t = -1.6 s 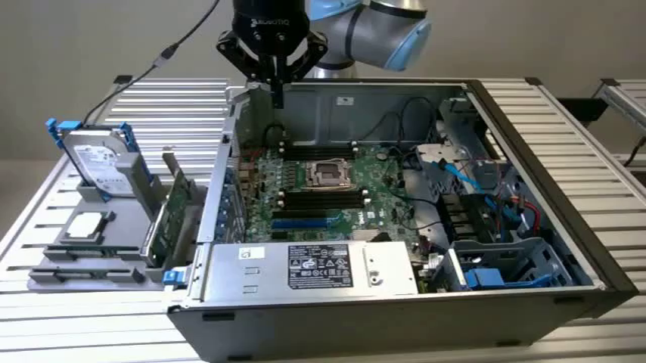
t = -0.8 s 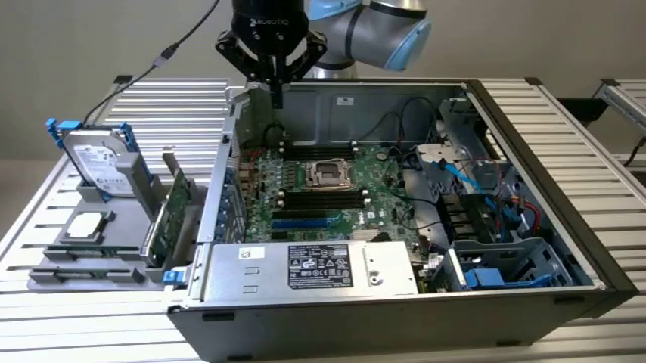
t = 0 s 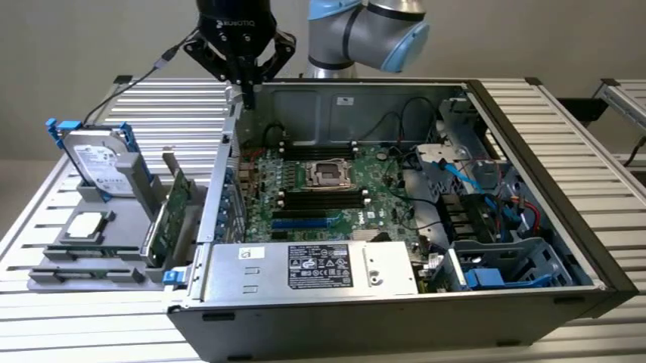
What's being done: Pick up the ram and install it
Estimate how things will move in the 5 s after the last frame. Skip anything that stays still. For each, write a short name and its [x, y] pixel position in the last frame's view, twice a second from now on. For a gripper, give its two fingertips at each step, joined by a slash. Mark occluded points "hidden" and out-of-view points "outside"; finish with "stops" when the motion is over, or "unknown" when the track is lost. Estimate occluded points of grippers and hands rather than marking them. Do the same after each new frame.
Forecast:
gripper: [252, 105]/[252, 105] [235, 107]/[234, 107] [218, 110]/[217, 110] [200, 114]/[200, 114] [183, 117]/[182, 117] [165, 121]/[165, 121] [148, 124]/[147, 124] [130, 128]/[130, 128] [113, 133]/[113, 133] [99, 139]/[99, 139] [86, 147]/[85, 147]

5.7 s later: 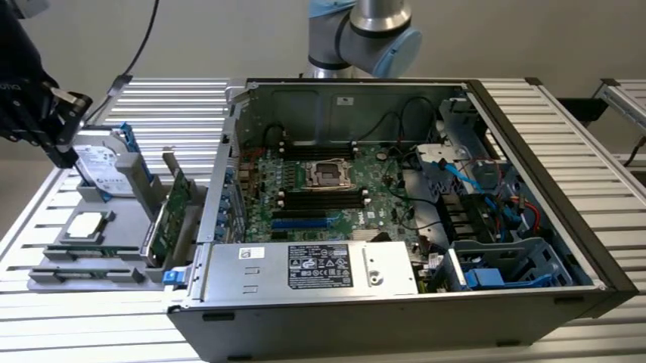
gripper: [69, 162]/[69, 162] [59, 171]/[59, 171] [59, 171]/[59, 171] [59, 171]/[58, 171] [59, 171]/[58, 171] [57, 172]/[57, 172] [57, 173]/[57, 173] [57, 174]/[57, 174] [59, 177]/[58, 177] [61, 180]/[60, 180] [62, 183]/[61, 183]

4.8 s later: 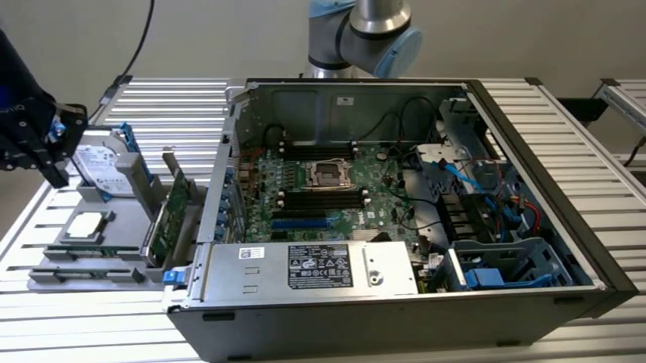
gripper: [62, 182]/[61, 182] [62, 183]/[61, 183] [61, 184]/[61, 184] [60, 185]/[59, 185] [59, 186]/[58, 186] [58, 187]/[57, 187] [57, 188]/[57, 189] [56, 190]/[56, 190] [56, 191]/[56, 191] [59, 189]/[53, 194] [64, 184]/[45, 200]

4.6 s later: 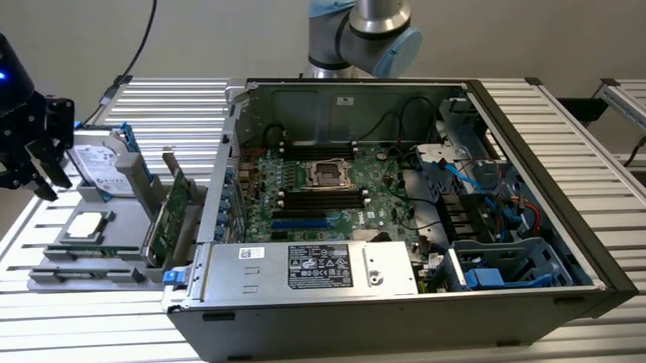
gripper: [60, 188]/[51, 196] [65, 183]/[44, 201] [65, 183]/[43, 202] [65, 184]/[45, 204] [65, 190]/[47, 209] [65, 196]/[47, 215] [65, 202]/[48, 222] [65, 210]/[49, 231] [64, 220]/[48, 241] [67, 225]/[52, 246] [71, 229]/[56, 250]

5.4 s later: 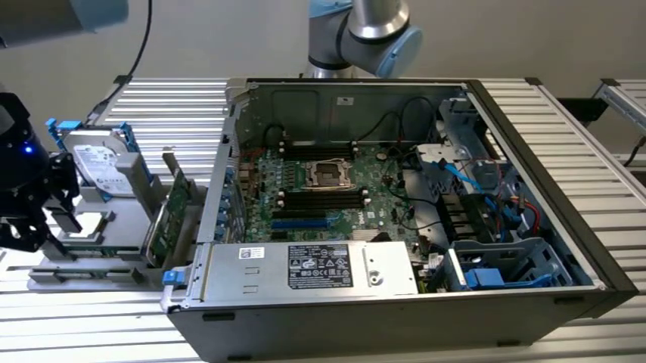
gripper: [72, 232]/[58, 253] [75, 236]/[61, 257] [77, 240]/[65, 261] [80, 244]/[69, 264] [84, 247]/[73, 268] [87, 250]/[76, 271] [90, 254]/[79, 274] [93, 257]/[83, 277] [95, 260]/[86, 280] stops

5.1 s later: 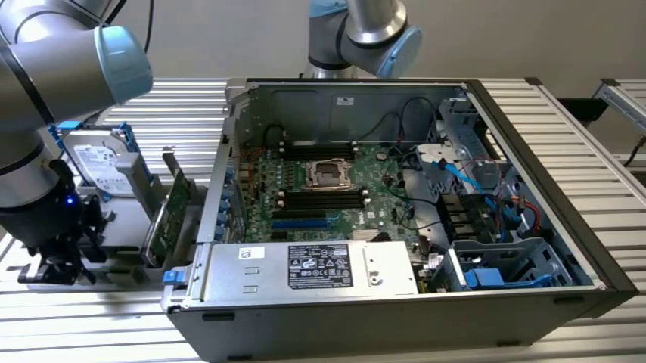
green RAM stick: [87, 273] [87, 273] [87, 273] [87, 273] [87, 273] [86, 272] [86, 271] [85, 270] [85, 269] [79, 261] [73, 253]
gripper: [98, 263]/[88, 283] [99, 263]/[88, 283] [98, 264]/[87, 284] [98, 264]/[87, 284] [96, 267]/[89, 281] [93, 272]/[92, 276] [93, 273]/[92, 275] [93, 273]/[92, 275] [90, 270]/[89, 273] [84, 263]/[82, 266] [76, 255]/[74, 258]

